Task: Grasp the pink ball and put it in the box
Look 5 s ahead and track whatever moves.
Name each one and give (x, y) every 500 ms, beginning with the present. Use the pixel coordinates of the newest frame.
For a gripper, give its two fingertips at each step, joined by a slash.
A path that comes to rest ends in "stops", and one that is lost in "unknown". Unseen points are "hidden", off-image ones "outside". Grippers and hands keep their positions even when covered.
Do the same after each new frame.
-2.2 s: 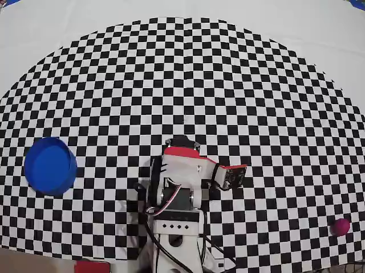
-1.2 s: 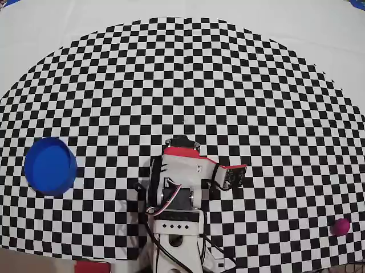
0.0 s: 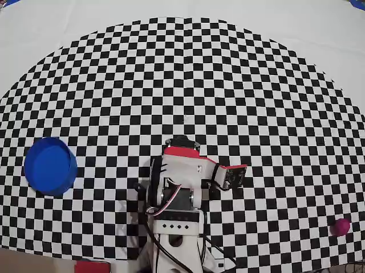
gripper: (187, 124)/(187, 124) (187, 124)/(187, 124) (187, 119)/(187, 119) (188, 86)/(188, 86) (188, 73)/(188, 72) (191, 72)/(191, 72) (194, 73)/(193, 73) (194, 72)/(190, 72) (194, 71)/(164, 70) (197, 71)/(166, 70) (216, 74)/(185, 69)

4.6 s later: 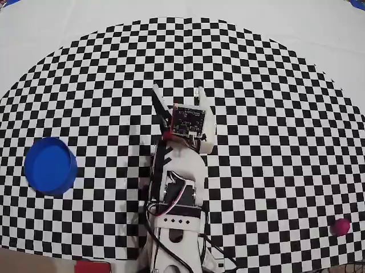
gripper: (200, 71)/(169, 69) (221, 74)/(191, 69) (254, 84)/(225, 72) (282, 99)/(256, 83) (306, 118)/(282, 97) (325, 139)/(305, 115) (340, 162)/(324, 135) (348, 182)/(336, 153) (353, 196)/(344, 166) (355, 206)/(349, 175) (355, 208)/(349, 178)

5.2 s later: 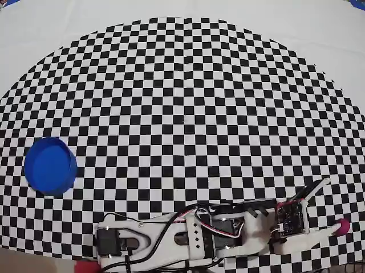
gripper: (355, 209)/(350, 179) (355, 212)/(350, 182) (355, 214)/(350, 184) (363, 214)/(359, 185) outside/(362, 189) outside outside outside outside/(364, 195) stops

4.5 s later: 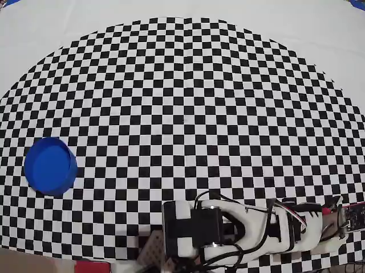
gripper: outside/(364, 197) outside/(364, 198) outside outside outside outside outside outside outside/(364, 206) outside/(364, 206) outside

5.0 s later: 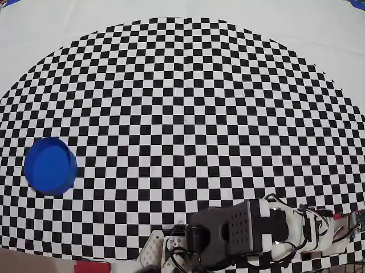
pink ball: hidden hidden hidden hidden hidden hidden hidden (359, 229) (358, 226) (355, 204) (349, 177)

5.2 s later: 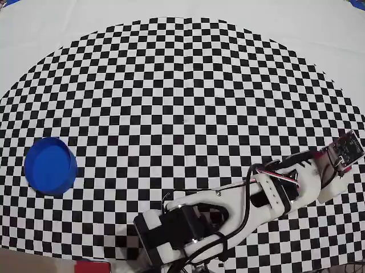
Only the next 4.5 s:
pink ball: (343, 164) (325, 135) hidden hidden hidden hidden hidden hidden hidden hidden
gripper: outside/(364, 139) (347, 117)/(339, 108) (323, 92)/(314, 85) (284, 68)/(273, 63) (252, 55)/(240, 52) (224, 48)/(211, 46) (195, 43)/(183, 44) (158, 49)/(145, 51) (127, 55)/(116, 59) (103, 68)/(92, 74)

